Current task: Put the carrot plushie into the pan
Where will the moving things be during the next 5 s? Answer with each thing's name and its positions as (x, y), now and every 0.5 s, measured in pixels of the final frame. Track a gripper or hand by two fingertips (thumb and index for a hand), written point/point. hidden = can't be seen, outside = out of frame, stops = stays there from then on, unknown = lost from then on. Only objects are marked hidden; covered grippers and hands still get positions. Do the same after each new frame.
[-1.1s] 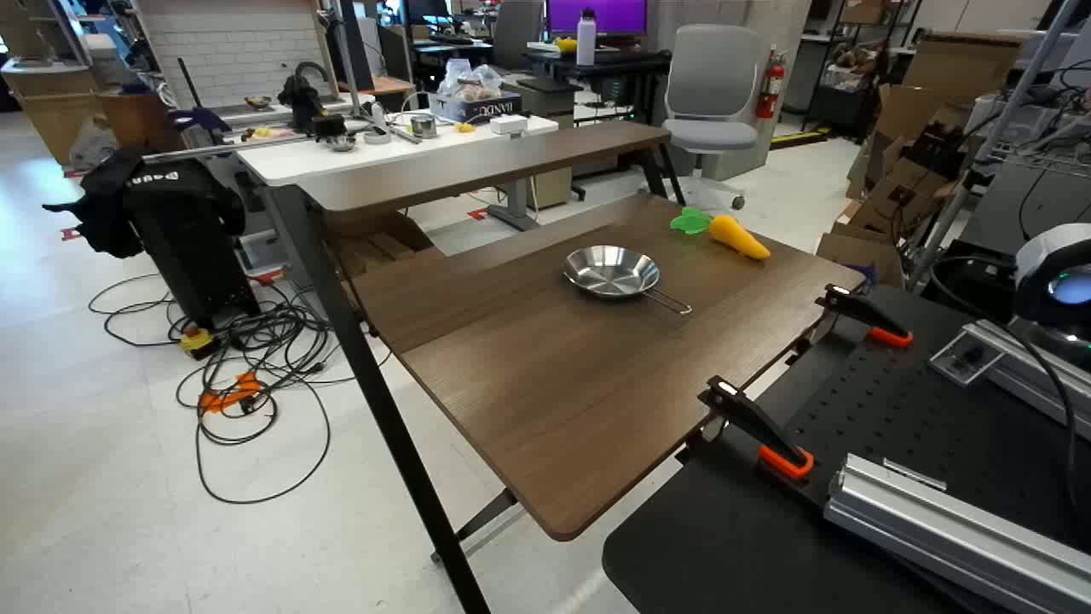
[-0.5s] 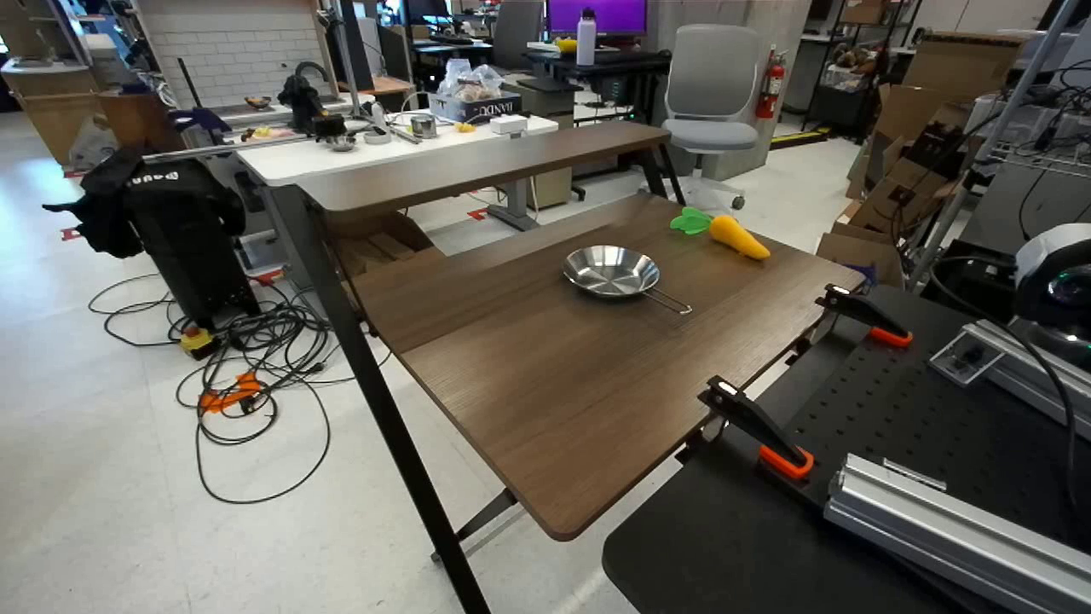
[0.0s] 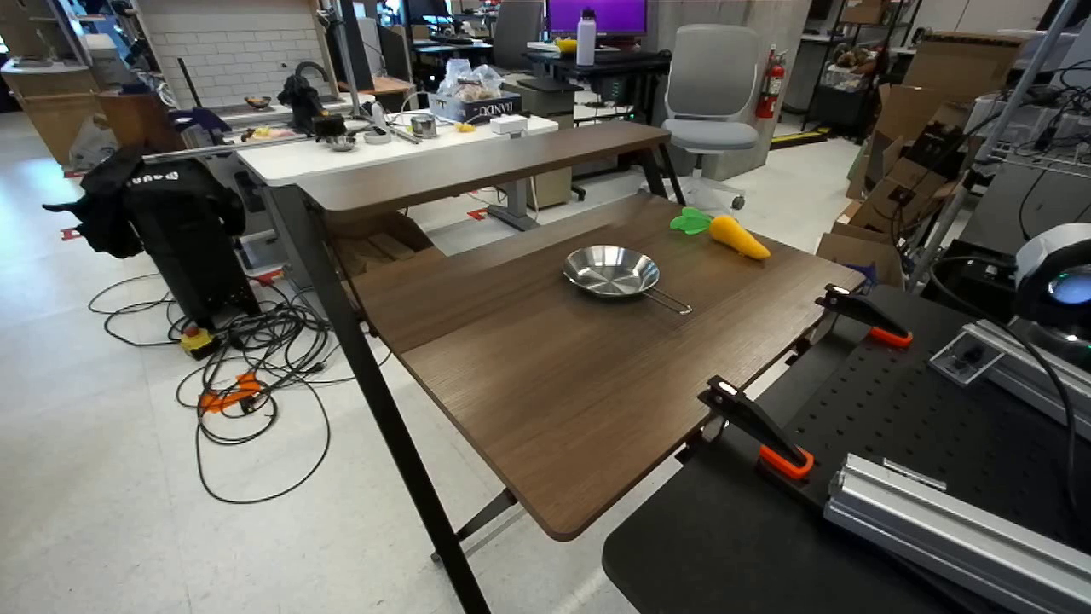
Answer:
human hand holding controller: outside outside outside outside outside outside (1022, 63)/(1007, 86) (991, 84)/(978, 107) (960, 105)/(949, 128) (947, 123)/(930, 145) (948, 125)/(933, 143)
gripper: outside outside outside (926, 72)/(881, 79) (909, 136)/(861, 146) (849, 152)/(802, 163) (813, 162)/(772, 179) (797, 167)/(759, 184) (773, 183)/(737, 200) (756, 209)/(723, 228) (741, 233)/(718, 247)

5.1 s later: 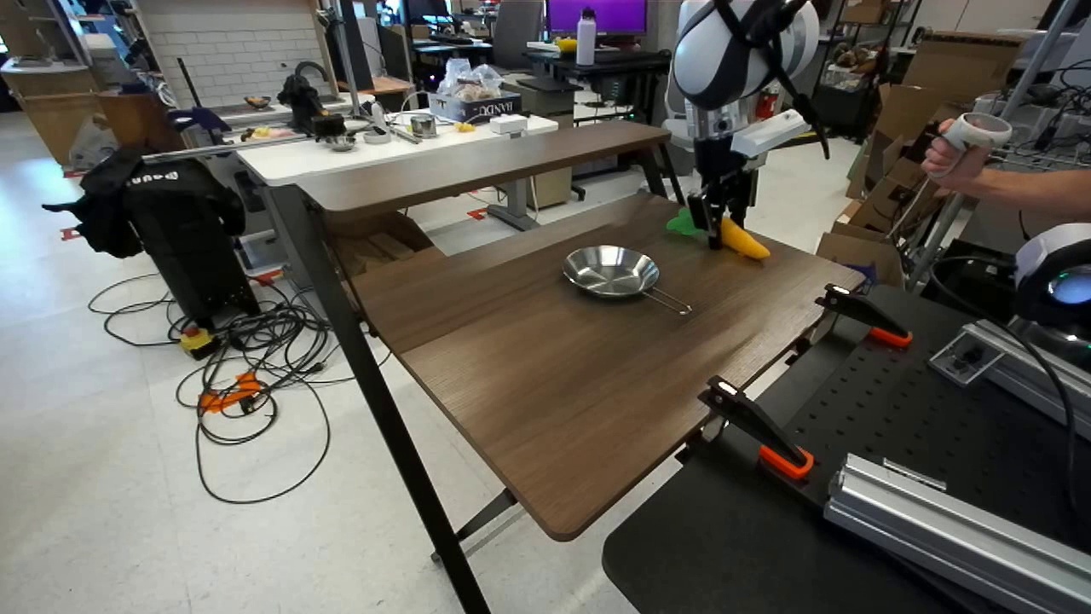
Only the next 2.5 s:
orange carrot plushie with green leaves: (721, 234) (707, 234) (663, 221) (625, 214) (608, 231) (603, 256)
human hand holding controller: (948, 125)/(934, 142) (977, 91)/(961, 111) (1012, 52)/(994, 75) (1021, 49)/(1002, 77) (1013, 57)/(996, 90) (1035, 31)/(1018, 62)
gripper: (739, 234)/(718, 247) (718, 237)/(713, 240) (675, 226)/(672, 229) (633, 209)/(629, 213) (621, 228)/(613, 236) (637, 223)/(613, 247)

